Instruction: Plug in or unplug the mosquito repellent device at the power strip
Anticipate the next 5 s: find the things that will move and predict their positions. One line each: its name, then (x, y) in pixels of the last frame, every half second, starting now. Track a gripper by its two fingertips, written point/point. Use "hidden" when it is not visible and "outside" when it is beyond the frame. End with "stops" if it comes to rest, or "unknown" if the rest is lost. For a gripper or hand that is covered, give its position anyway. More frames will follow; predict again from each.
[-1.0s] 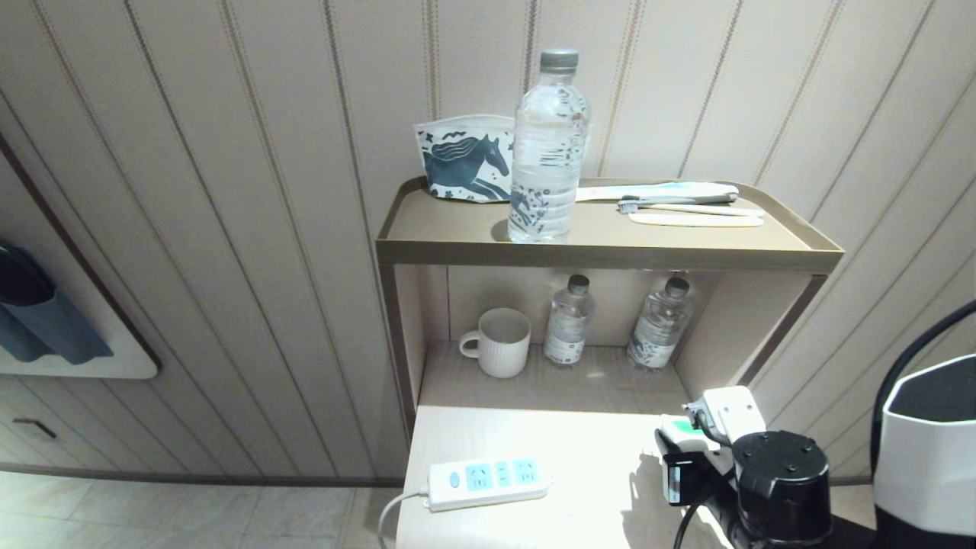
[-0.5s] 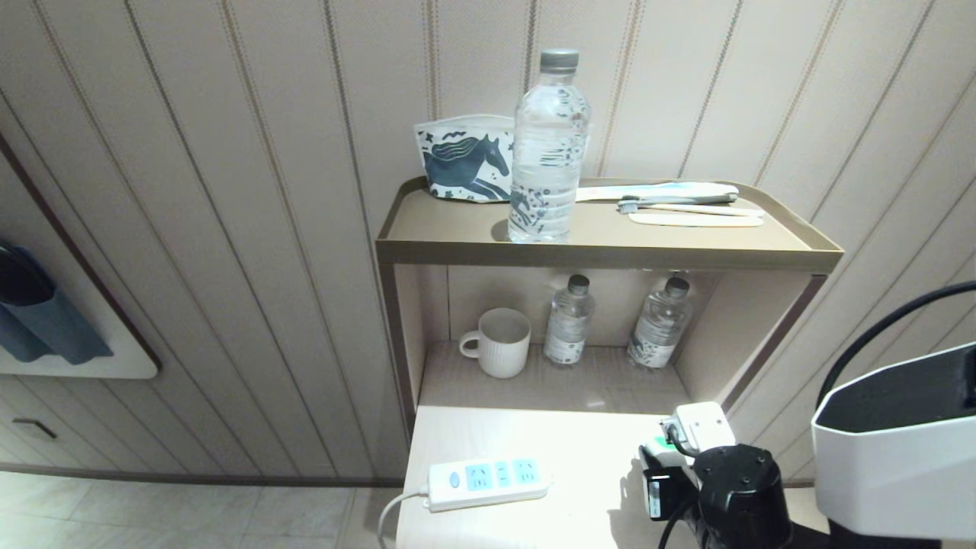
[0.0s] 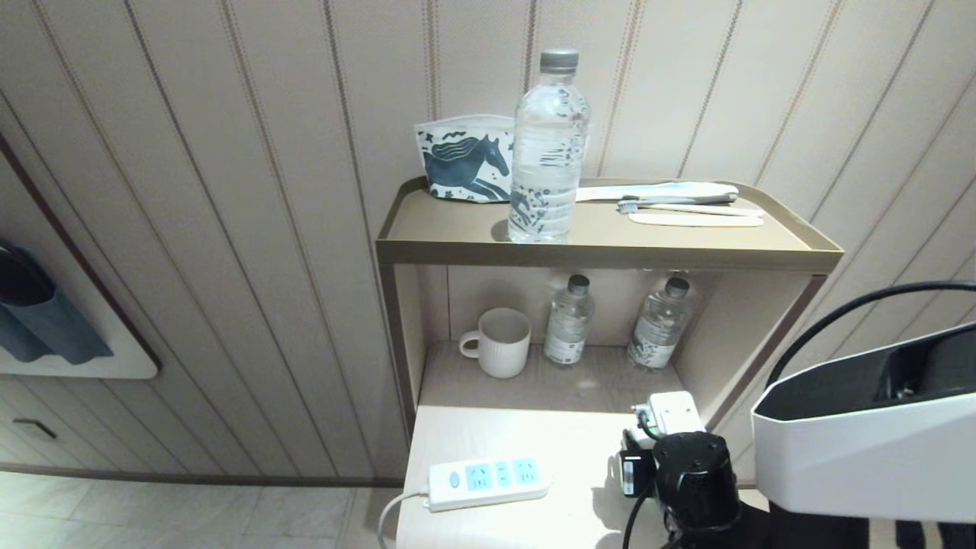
green and white mosquito repellent device: (650, 457) (645, 455) (640, 451) (637, 451) (638, 448) (637, 430) (635, 417) stops
robot's right gripper: (629, 442)/(669, 438) (629, 415)/(667, 418) (626, 413)/(663, 417) (624, 413)/(662, 416) (626, 416)/(665, 420) (633, 383)/(670, 391) (620, 377)/(656, 384) (618, 383)/(653, 389) (620, 387)/(656, 393) (617, 390)/(664, 399) (607, 392)/(669, 402)

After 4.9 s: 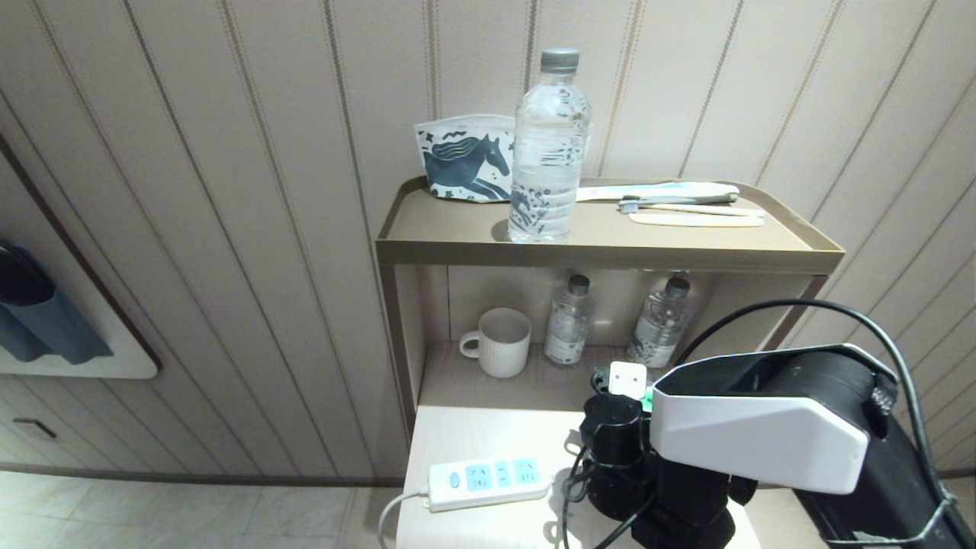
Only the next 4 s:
robot's right gripper: (607, 392)/(668, 402) (619, 382)/(685, 391) (687, 414)/(691, 414) (728, 442)/(731, 440) outside outside outside outside outside

